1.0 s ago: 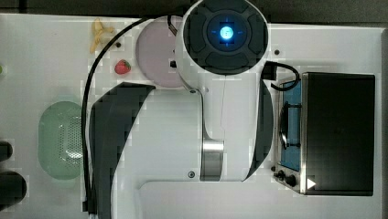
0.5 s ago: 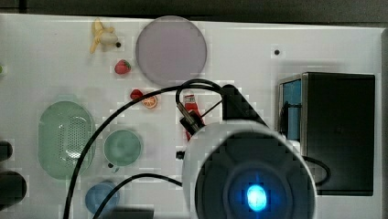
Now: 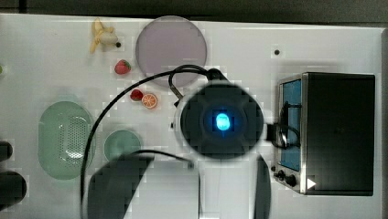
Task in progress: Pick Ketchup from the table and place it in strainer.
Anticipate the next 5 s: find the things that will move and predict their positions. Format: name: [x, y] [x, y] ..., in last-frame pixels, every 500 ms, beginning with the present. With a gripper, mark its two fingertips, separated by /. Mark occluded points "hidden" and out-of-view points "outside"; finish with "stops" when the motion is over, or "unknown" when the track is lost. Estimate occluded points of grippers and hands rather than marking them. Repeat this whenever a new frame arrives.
red ketchup bottle: hidden hidden hidden hidden [195, 118] [199, 118] [203, 116] [182, 114] [139, 121] [106, 125] [75, 129]
gripper: [218, 146]/[190, 114] [213, 129]/[184, 119] [212, 120]/[183, 122] [211, 120]/[184, 123] [207, 136]/[184, 139] [207, 133]/[189, 135] [212, 131]/[192, 134] [196, 134]/[171, 136] [144, 137]/[119, 141] [92, 138]/[67, 140] [68, 150]/[45, 148]

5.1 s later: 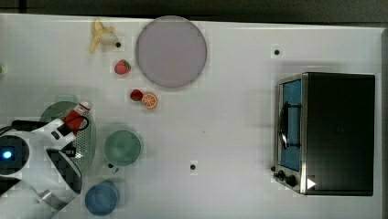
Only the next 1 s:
red ketchup bottle: [67, 129] [73, 134] [78, 135]
gripper: [67, 150]/[44, 148] [75, 155]/[49, 153] [78, 149]/[48, 144]

